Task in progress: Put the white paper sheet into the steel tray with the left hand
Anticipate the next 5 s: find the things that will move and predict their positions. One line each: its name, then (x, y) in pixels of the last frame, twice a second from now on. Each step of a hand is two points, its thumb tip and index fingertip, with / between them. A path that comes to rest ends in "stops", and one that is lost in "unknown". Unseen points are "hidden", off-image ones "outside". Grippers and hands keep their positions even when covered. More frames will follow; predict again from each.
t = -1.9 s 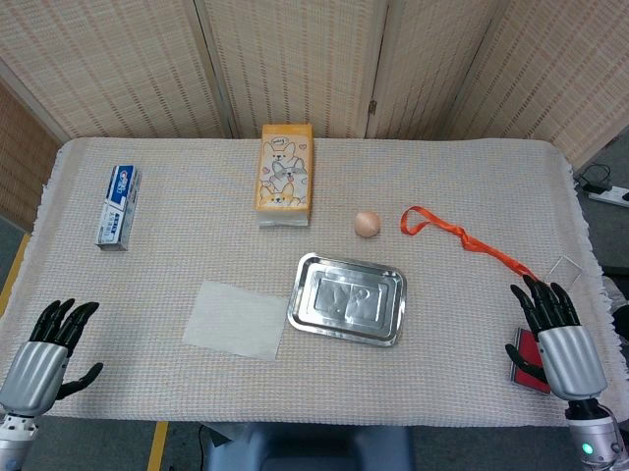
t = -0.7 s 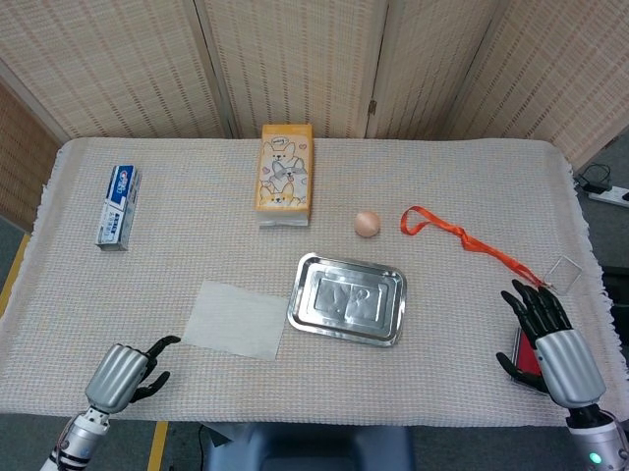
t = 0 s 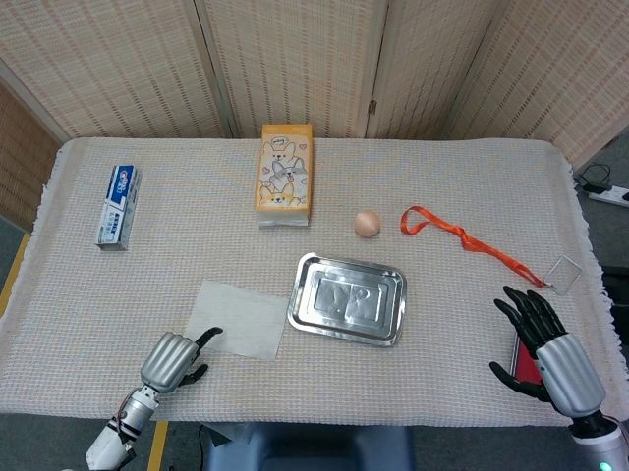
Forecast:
white paper sheet: (237, 320) (237, 320) (237, 320) (234, 326) (233, 322) (239, 311) (283, 313) (320, 327) (327, 315) (340, 316) (348, 305)
left robot hand: (206, 366)/(222, 330) (208, 358)/(221, 326) (211, 351)/(224, 324) (207, 352)/(215, 333) (205, 343)/(211, 329) (209, 333)/(215, 317) (253, 334)/(259, 318) (293, 342)/(299, 329) (303, 333)/(308, 320) (316, 336)/(320, 323) (327, 325)/(340, 292)
right robot hand: (490, 363)/(495, 300) (489, 363)/(495, 300) (488, 365)/(494, 303) (488, 364)/(494, 302) (487, 366)/(492, 303) (496, 362)/(506, 298) (531, 359)/(562, 292) (573, 356)/(617, 294) (584, 353)/(627, 294) stops

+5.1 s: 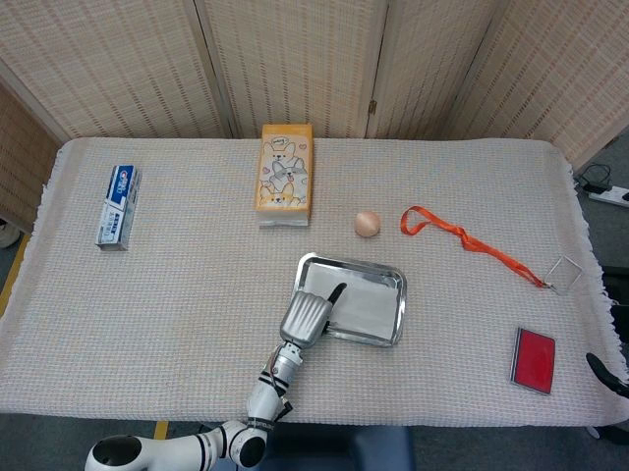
white paper sheet: (349, 302) (337, 294) (331, 297) (330, 298) (330, 298) (330, 298) (332, 299) (337, 303) (346, 307) stops
left robot hand: (329, 322)/(345, 285) (329, 323)/(345, 285) (330, 336)/(353, 281) (318, 334)/(341, 278) (297, 332)/(310, 303) (302, 334)/(316, 308) (300, 337)/(314, 310) (305, 344)/(319, 317) (313, 343)/(330, 317) (302, 340)/(319, 313) (298, 332)/(315, 306)
right robot hand: (588, 354)/(627, 299) (590, 357)/(627, 299) (595, 358)/(627, 299) (591, 361)/(627, 299) (581, 362)/(627, 299) (587, 362)/(627, 299) stops

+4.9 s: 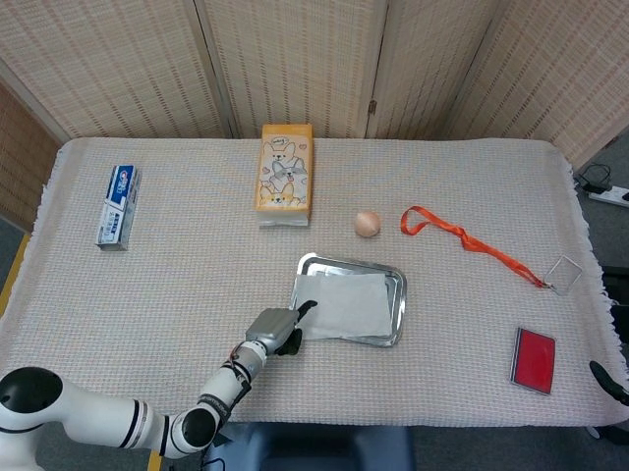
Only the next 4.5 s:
left robot hand: (300, 330)/(316, 303) (293, 343)/(308, 316) (295, 341)/(309, 314) (296, 337)/(310, 309) (299, 339)/(314, 310) (301, 337)/(315, 309) (304, 335)/(320, 307) (298, 333)/(316, 298) (231, 339)/(241, 291) (141, 350)/(139, 293)
right robot hand: (591, 362)/(627, 299) (586, 368)/(627, 299) (592, 367)/(627, 299) (594, 366)/(627, 299) (593, 365)/(627, 299) (593, 365)/(627, 299) (591, 366)/(627, 299) (583, 367)/(624, 301) (558, 367)/(592, 300) (529, 365)/(550, 296)

